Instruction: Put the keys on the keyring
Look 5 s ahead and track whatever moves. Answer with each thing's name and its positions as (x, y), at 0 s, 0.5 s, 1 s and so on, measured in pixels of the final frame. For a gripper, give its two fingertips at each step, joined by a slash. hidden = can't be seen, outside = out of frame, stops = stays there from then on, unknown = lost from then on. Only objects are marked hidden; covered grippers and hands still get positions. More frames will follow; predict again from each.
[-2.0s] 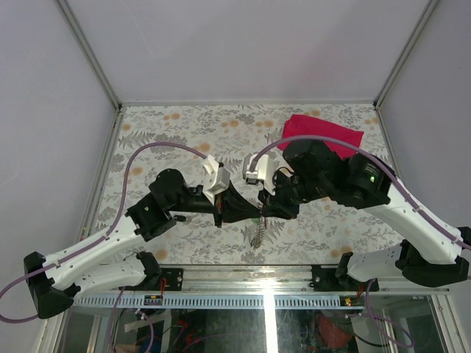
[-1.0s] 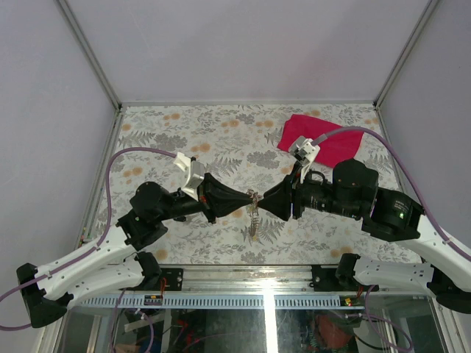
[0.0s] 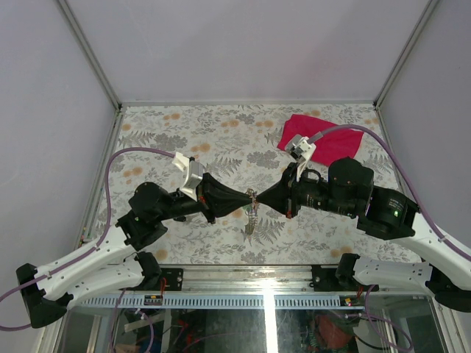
large keyring with tagged keys: (252, 212) (252, 212) (250, 211) (251, 210) (250, 214) (254, 220) (254, 220) (252, 220) (258, 225) (261, 228) (262, 227)
robot's left gripper: (253, 198)/(253, 198) (252, 198)/(252, 198) (252, 198)/(252, 198) (251, 198)/(251, 198) (252, 199)/(252, 199) (255, 207)/(255, 207) (255, 209)/(255, 209) (255, 209)/(255, 209) (253, 201)/(253, 207) (252, 199)/(253, 206) (257, 203)/(258, 211)
robot's right gripper: (257, 197)/(257, 197) (259, 195)/(259, 195) (257, 197)/(257, 197) (255, 198)/(255, 198) (270, 196)/(274, 190) (260, 208)/(263, 199) (254, 214)/(254, 209) (253, 213)/(253, 213) (259, 215)/(259, 215) (269, 216)/(269, 216) (270, 220)/(270, 220)

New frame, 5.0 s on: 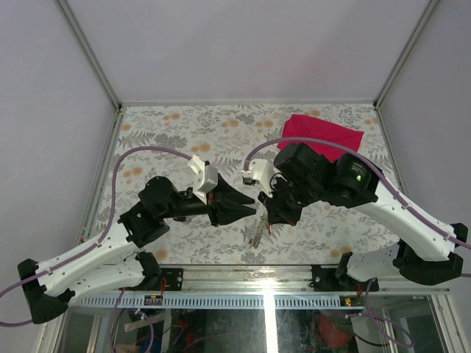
large keyring with tagged keys: (262, 227) (261, 228) (263, 230) (261, 228) (263, 229) (257, 224) (254, 221) (253, 221) (252, 220) (252, 219) (256, 221)
robot's left gripper: (256, 203)/(257, 210) (267, 214)/(267, 220) (266, 213)/(266, 218) (267, 214)/(267, 217) (268, 216)/(268, 216) (257, 209)/(257, 209) (255, 207)/(255, 207) (255, 207)/(255, 207) (253, 208)/(253, 208) (253, 208)/(253, 208) (253, 204)/(254, 208)
robot's right gripper: (270, 221)/(270, 221) (269, 219)/(269, 219) (269, 219)/(269, 219) (268, 219)/(268, 219) (268, 219)/(268, 219) (271, 214)/(273, 207) (261, 208)/(262, 201) (255, 210)/(255, 206) (253, 213)/(253, 205) (252, 210)/(252, 209) (258, 208)/(258, 208)

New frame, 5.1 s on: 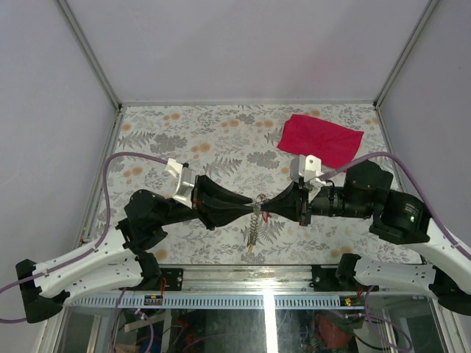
large keyring with tagged keys: (257, 221) (268, 221) (268, 224) (266, 231) (266, 230) (262, 228) (259, 228) (258, 229) (257, 230) (258, 231) (255, 234)
robot's left gripper: (254, 202)/(254, 207) (259, 204)/(260, 210) (264, 208)/(265, 215) (269, 212)/(269, 217) (271, 216)/(271, 216) (267, 217)/(267, 217) (258, 211)/(258, 211) (255, 212)/(255, 212) (258, 219)/(258, 219) stops
robot's right gripper: (261, 206)/(261, 206) (272, 211)/(272, 211) (272, 216)/(272, 216) (271, 217)/(271, 217) (271, 217)/(271, 217) (270, 216)/(272, 208) (270, 205)/(275, 195) (262, 217)/(264, 210) (259, 220)/(260, 214) (261, 220)/(262, 214) (256, 221)/(256, 216)

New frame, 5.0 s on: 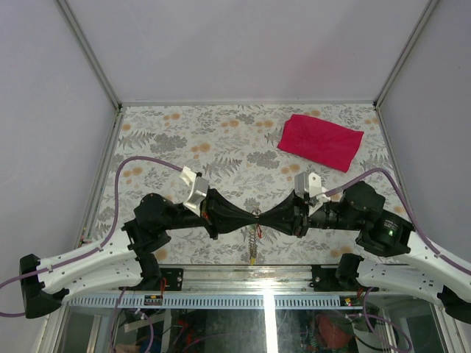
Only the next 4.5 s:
large keyring with tagged keys: (255, 235) (257, 223) (273, 219) (268, 224) (255, 212) (251, 210) stops
robot's left gripper: (258, 219)/(258, 219) (254, 208)/(254, 217) (234, 190)/(251, 209) (206, 193)/(230, 203) (196, 203)/(222, 208) (189, 197)/(213, 195) (179, 189)/(204, 186) (167, 188)/(193, 185) (164, 188)/(190, 185) (162, 189)/(187, 186)
robot's right gripper: (256, 220)/(256, 217) (259, 213)/(259, 213) (272, 206)/(272, 206) (264, 199)/(264, 199) (236, 189)/(237, 188) (244, 181)/(262, 174) (287, 181)/(311, 171) (309, 192)/(335, 184) (306, 193)/(332, 185) (308, 196)/(334, 187)

